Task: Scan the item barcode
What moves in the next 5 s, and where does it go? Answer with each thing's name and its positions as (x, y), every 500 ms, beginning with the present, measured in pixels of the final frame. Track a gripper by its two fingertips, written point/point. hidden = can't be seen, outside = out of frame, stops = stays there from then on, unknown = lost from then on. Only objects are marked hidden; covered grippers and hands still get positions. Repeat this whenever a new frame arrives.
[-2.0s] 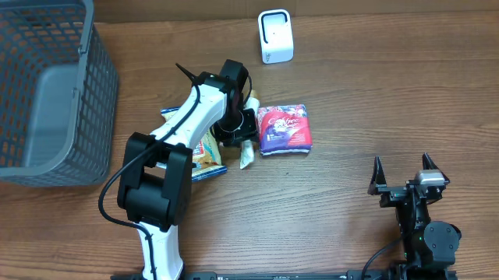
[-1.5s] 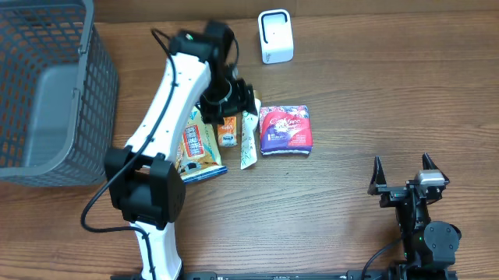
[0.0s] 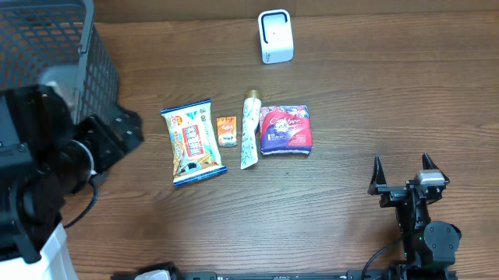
pink and purple Carefree pack: (285, 130) (285, 130) (285, 130) (285, 130) (285, 130) (285, 130) (285, 130) (285, 130) (286, 130) (290, 129) (302, 127)
robot's left gripper: (93, 154)/(134, 120) (82, 167)/(113, 124) stops
robot's right gripper: (377, 157)/(422, 155) (377, 157)/(422, 155) (377, 157)/(422, 155) (348, 181)/(381, 152) (355, 167)/(394, 140) (337, 107)/(361, 96) (298, 121)/(322, 128) (298, 130)/(318, 136) (298, 129)/(319, 135) (310, 136)/(312, 136) (325, 128)/(325, 128)

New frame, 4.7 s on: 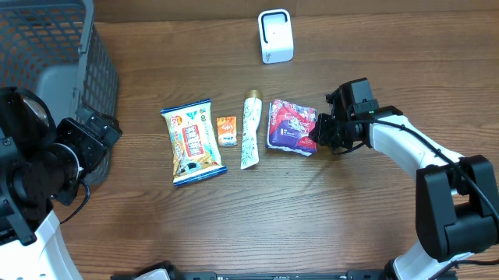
pink and purple Carefree pack: (292, 128) (308, 126) (313, 125) (313, 125) (313, 125) (313, 125) (312, 124) (313, 127) (294, 118) (288, 128) (315, 129)
white tube with gold cap: (251, 130) (251, 130) (251, 130) (251, 130) (251, 130) (251, 130) (251, 130) (251, 130) (252, 131) (261, 133) (264, 133)
robot's right gripper: (312, 137)/(312, 137) (344, 116)/(344, 116) (371, 117)/(371, 117) (369, 121)/(369, 121) (323, 117)/(345, 116) (285, 137)/(308, 127) (292, 138)/(307, 131) (301, 133)/(301, 133) (280, 112)/(280, 112) (283, 123)/(283, 123) (346, 122)/(358, 130)

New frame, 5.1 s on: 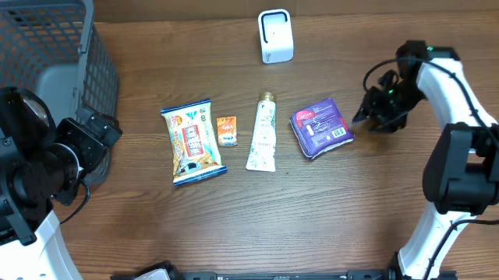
pink and purple Carefree pack: (321, 128) (321, 128) (322, 129) (321, 128) (328, 131) (334, 132) (335, 131) (336, 131) (335, 129) (322, 117) (312, 109)
robot's right gripper: (353, 122)/(368, 130) (324, 114)/(338, 116) (334, 124)/(343, 125) (326, 112)/(333, 113) (327, 132)/(332, 133) (333, 113)/(356, 115) (299, 127)/(328, 121) (303, 136)/(325, 129) (316, 136)/(326, 133) (317, 118)/(317, 118) (306, 102)/(306, 102)

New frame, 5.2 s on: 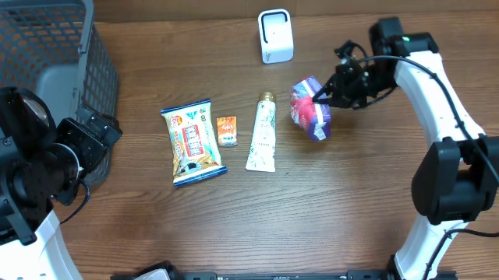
pink and purple Carefree pack: (310, 108) (331, 125) (334, 130) (333, 129) (333, 126) (330, 117) (312, 63) (285, 21) (289, 24) (329, 12) (418, 56)
robot's right gripper: (315, 102)/(315, 102) (349, 120)/(359, 130) (360, 105)/(385, 120) (340, 122)/(360, 130) (336, 125)/(349, 131) (343, 116)/(345, 117) (323, 53)/(324, 55) (300, 18)/(301, 20) (302, 31)/(303, 32) (318, 15)/(318, 16) (448, 67)/(447, 69)

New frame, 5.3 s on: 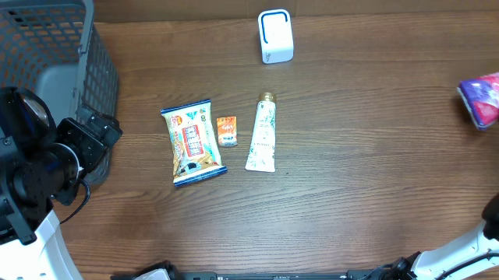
pink and purple Carefree pack: (487, 100) (497, 110) (497, 121) stops
white tube with gold cap: (264, 133) (264, 133) (264, 133) (264, 133) (264, 133) (265, 133) (268, 133) (271, 133) (275, 132) (279, 119) (277, 103)
robot's right gripper: outside outside outside (360, 68)/(370, 90) (267, 117)/(300, 117) (249, 121)/(280, 121) (257, 133)/(286, 135) (264, 133)/(284, 134) (269, 133)/(279, 133) (281, 122)/(281, 122) (285, 92)/(285, 92)

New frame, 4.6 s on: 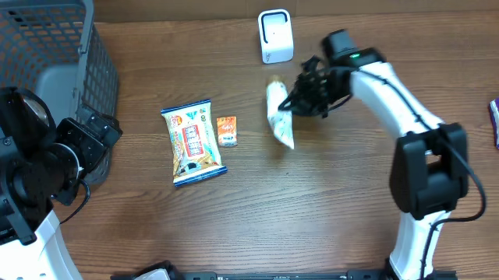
white tube with gold cap: (280, 112) (277, 100) (268, 100) (255, 108) (272, 76) (282, 37) (278, 36) (328, 48) (438, 66) hidden (497, 169)
robot's right gripper: (281, 109)/(281, 110) (283, 92)/(283, 92) (277, 95)/(277, 95) (257, 109)/(257, 109) (276, 75)/(276, 75) (294, 31)/(294, 31) (272, 41)/(272, 41) (284, 42)/(284, 42) (425, 25)/(425, 25) outside outside

